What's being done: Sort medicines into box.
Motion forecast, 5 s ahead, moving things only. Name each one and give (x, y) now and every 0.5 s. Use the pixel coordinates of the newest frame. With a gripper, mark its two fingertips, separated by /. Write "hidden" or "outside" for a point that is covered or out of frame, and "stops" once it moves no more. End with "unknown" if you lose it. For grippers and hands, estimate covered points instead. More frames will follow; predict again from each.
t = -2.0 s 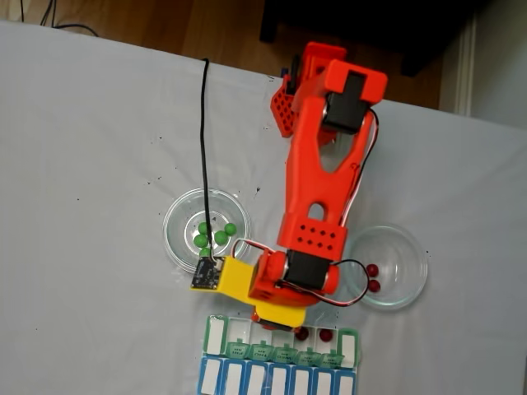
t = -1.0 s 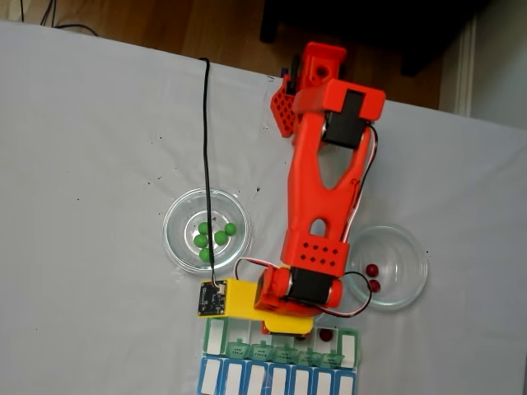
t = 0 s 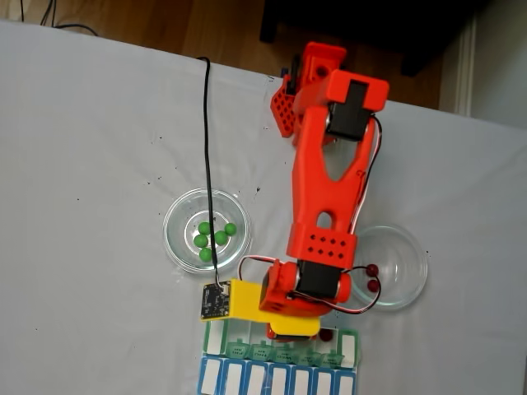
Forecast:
robot gripper: (277, 333)/(278, 322) (287, 337)/(287, 326) (278, 341)/(279, 329) (279, 341)/(280, 329) (282, 340)/(282, 329) (282, 345)/(281, 330) (286, 354)/(282, 329) (290, 337)/(288, 324) (324, 316)/(321, 307) (365, 294)/(361, 286) (387, 279)/(382, 273)

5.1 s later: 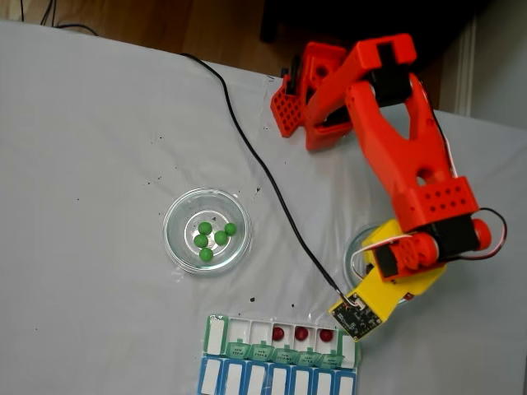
robot gripper: (385, 278)/(380, 272) (385, 276)/(377, 269) (387, 275)/(378, 268) (390, 277)/(381, 269) (388, 278)/(378, 269) (386, 276)/(374, 267) stops

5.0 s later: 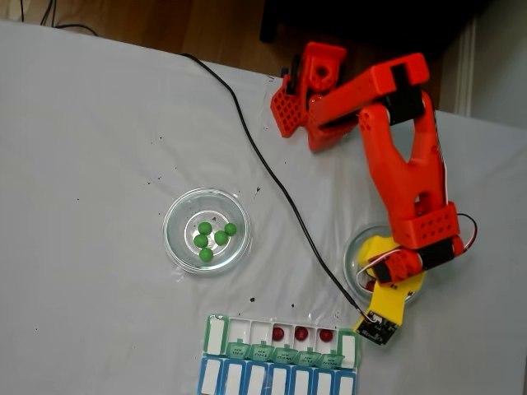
red pill: (372, 270) (372, 270) (373, 271) (374, 272) (378, 257) hidden hidden hidden hidden hidden hidden
robot gripper: (382, 276)/(370, 267) (380, 276)/(370, 267) (381, 276)/(370, 267) (381, 276)/(371, 268) (385, 261)/(374, 253) (370, 305)/(361, 297) (319, 316)/(314, 306) (258, 318)/(259, 307) (259, 330)/(260, 318) (260, 341)/(261, 330) (261, 349)/(262, 338)

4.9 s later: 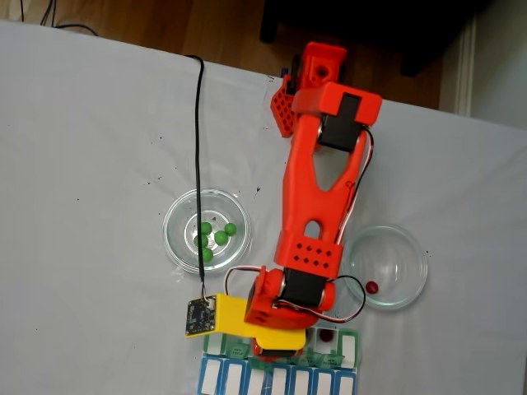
robot gripper: (261, 351)/(262, 339) (260, 343)/(261, 332) (263, 368)/(261, 332) (267, 333)/(266, 323) (329, 316)/(324, 309) (384, 290)/(376, 284) (384, 284)/(374, 278) (384, 280)/(371, 275) (380, 284)/(365, 279) (380, 286)/(364, 282) (381, 287)/(365, 284)

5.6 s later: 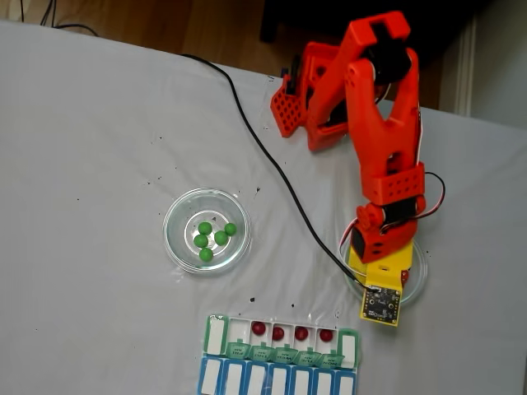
red pill: hidden hidden hidden hidden hidden hidden hidden (280, 314) (248, 320) hidden hidden
robot gripper: (382, 288)/(366, 286) (382, 287)/(367, 286) (381, 286)/(368, 286) (381, 285)/(369, 286) (381, 284)/(369, 284) (380, 279)/(368, 277) (366, 284)/(356, 278) (299, 311)/(290, 304) (253, 323)/(246, 313) (241, 337)/(237, 326) (236, 353)/(236, 340)

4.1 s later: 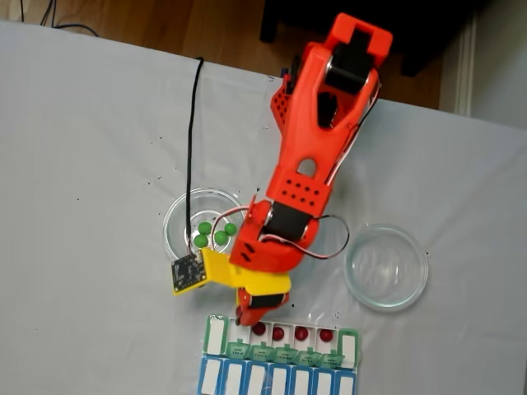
robot gripper: (245, 324)/(238, 314) (240, 340)/(237, 329) (236, 356)/(236, 343) (238, 362)/(237, 341) (240, 368)/(238, 339) (245, 345)/(244, 327) (255, 304)/(253, 294) (238, 258)/(236, 250) (219, 240)/(216, 232) (212, 240)/(209, 231) (215, 244)/(210, 231)

